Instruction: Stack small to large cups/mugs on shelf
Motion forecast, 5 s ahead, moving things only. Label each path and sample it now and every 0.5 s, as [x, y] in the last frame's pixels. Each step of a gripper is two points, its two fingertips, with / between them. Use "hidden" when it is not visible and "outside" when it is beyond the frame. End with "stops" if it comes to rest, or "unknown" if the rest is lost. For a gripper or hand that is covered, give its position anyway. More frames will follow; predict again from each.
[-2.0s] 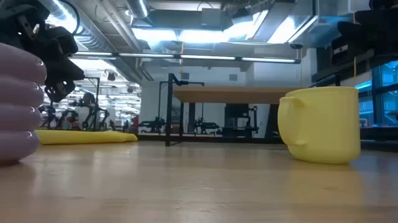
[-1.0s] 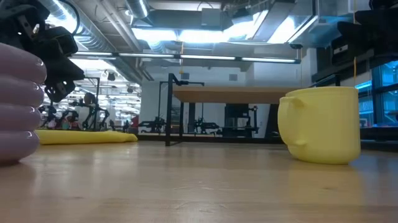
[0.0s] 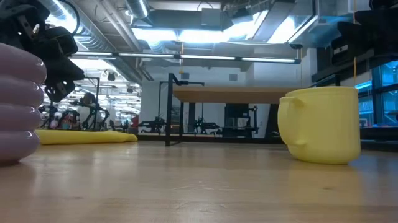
robot's right gripper: [356, 16]/[339, 26] outside/[337, 4] outside outside outside outside outside outside outside outside outside

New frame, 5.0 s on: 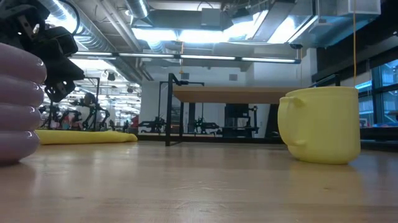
clear glass cup: hidden hidden hidden hidden hidden hidden hidden [348, 129] [343, 122] [329, 89] [314, 50]
robot's right gripper: outside [349, 47]/[345, 50] [332, 72]/[326, 75] [333, 91]/[334, 94] [341, 110]/[336, 109] [341, 111]/[337, 110] [335, 114]/[334, 112] [345, 124]/[342, 122] [345, 124]/[345, 124] [327, 91]/[327, 91] [316, 35]/[316, 36]

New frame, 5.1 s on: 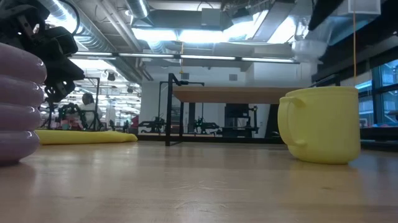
clear glass cup: [310, 41] [298, 56] [294, 61] [295, 68] [298, 75] stops
robot's right gripper: [310, 31]/[310, 31] [298, 48]/[298, 48] [296, 54]/[295, 54] [295, 61]/[295, 61] [300, 72]/[300, 72] [301, 73]/[299, 75] [298, 65]/[295, 66] [285, 55]/[285, 57] [281, 57]/[281, 58] [282, 55]/[282, 55] [289, 60]/[289, 60]

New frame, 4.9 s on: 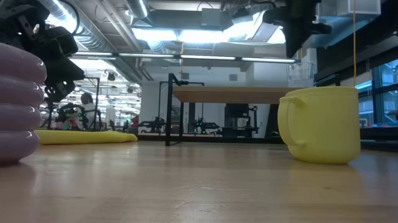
robot's right gripper: [289, 58]/[289, 59] [281, 61]/[282, 61] [281, 66]/[282, 66] [290, 67]/[291, 67] [294, 65]/[294, 65] [259, 57]/[264, 57] [266, 67]/[273, 67] [277, 75]/[284, 75] [279, 74]/[287, 74] [289, 74]/[295, 74] [286, 73]/[291, 74]

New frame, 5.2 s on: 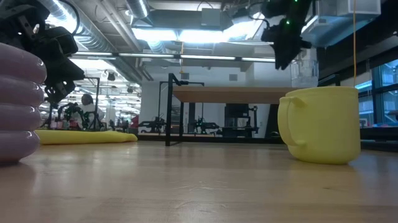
clear glass cup: [305, 75] [305, 75] [305, 75] [305, 75] [300, 76] [296, 75] [293, 75] [293, 74] stops
robot's right gripper: [277, 70]/[282, 70] [302, 55]/[309, 56] [308, 59]/[317, 60] [313, 66]/[321, 67] [309, 68]/[310, 68] [305, 69]/[305, 69] [301, 72]/[301, 72] [301, 71]/[301, 72] [298, 65]/[299, 65] stops

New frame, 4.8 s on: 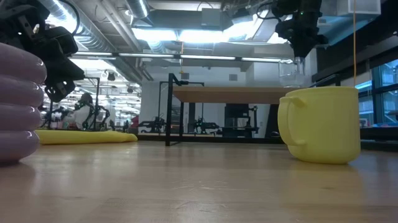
robot's right gripper: [298, 65]/[298, 65] [297, 65]/[297, 65] [297, 65]/[297, 65] [302, 65]/[302, 65] [298, 65]/[300, 65] [299, 65]/[302, 66] [310, 62]/[312, 62] [307, 58]/[308, 58] [312, 49]/[312, 49] [327, 64]/[327, 64] [316, 65]/[316, 65]

